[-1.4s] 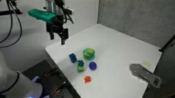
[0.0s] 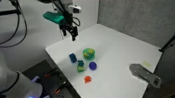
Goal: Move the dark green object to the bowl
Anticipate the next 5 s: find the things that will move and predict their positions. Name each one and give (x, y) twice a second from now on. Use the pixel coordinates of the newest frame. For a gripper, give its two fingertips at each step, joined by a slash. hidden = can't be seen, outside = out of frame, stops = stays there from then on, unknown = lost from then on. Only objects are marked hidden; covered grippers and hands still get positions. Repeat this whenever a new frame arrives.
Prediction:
dark green toy: (81, 63) (81, 63) (81, 63) (81, 64) (81, 64) (82, 63) (83, 57) (85, 52) (88, 51) (90, 51) (90, 53)
gripper: (73, 41)/(65, 36) (79, 50)/(74, 44) (80, 60)/(77, 53) (81, 64)/(79, 57) (80, 67)/(79, 61) (81, 66)/(80, 63) (81, 61)/(81, 59) (84, 52)/(83, 51) (87, 48)/(87, 47) (89, 51)/(88, 50) (89, 52)/(89, 52)

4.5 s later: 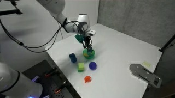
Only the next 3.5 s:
dark green toy: (90, 51) (90, 52) (90, 53) stops
gripper: (89, 51)/(88, 50) (89, 52)/(89, 52) (90, 53)/(87, 50) (89, 47)/(86, 44) (91, 38)/(87, 36) (91, 36)/(87, 32) (87, 35)/(82, 31) (79, 26)/(73, 22)

